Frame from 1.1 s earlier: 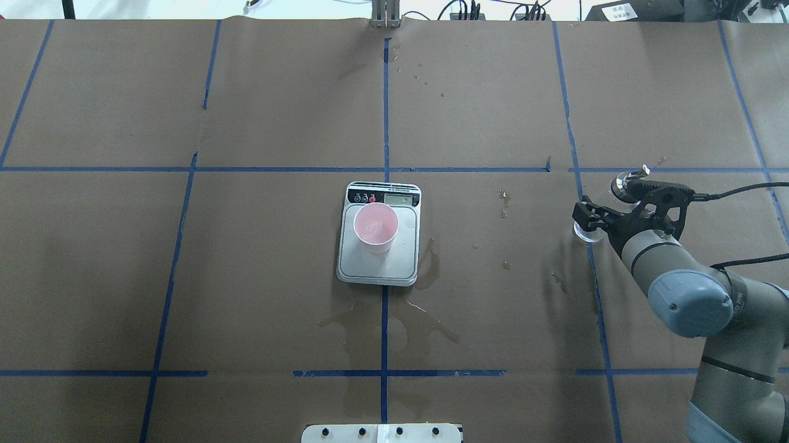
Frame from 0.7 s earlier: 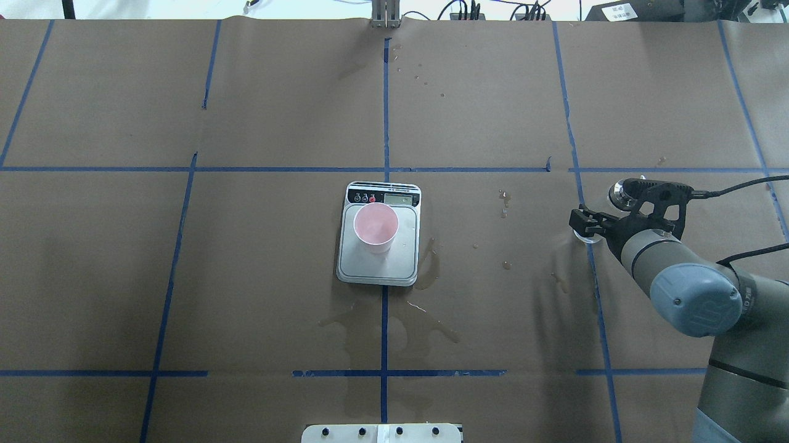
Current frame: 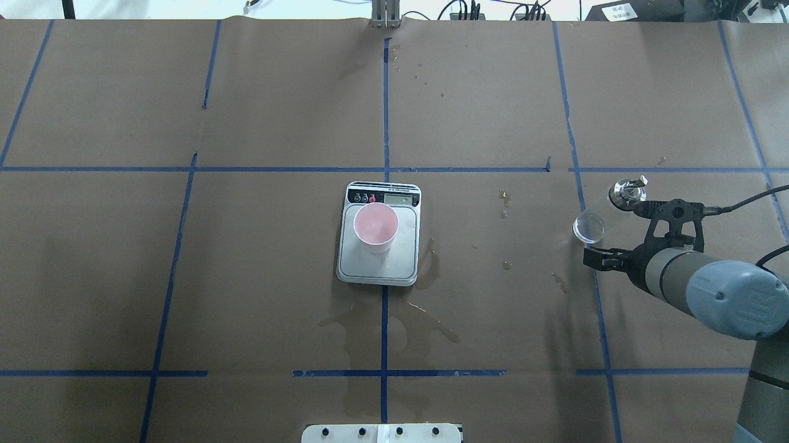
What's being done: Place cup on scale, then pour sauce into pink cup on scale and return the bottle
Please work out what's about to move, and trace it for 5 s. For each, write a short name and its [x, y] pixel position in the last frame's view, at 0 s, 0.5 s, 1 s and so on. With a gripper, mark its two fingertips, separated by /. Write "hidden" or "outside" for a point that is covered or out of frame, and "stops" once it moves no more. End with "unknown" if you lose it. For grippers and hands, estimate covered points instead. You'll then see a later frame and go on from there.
robot's right gripper: [593, 252]/[644, 254] [607, 287]/[664, 290] [616, 276]/[680, 283] [678, 209]/[747, 207] outside outside outside outside outside outside outside

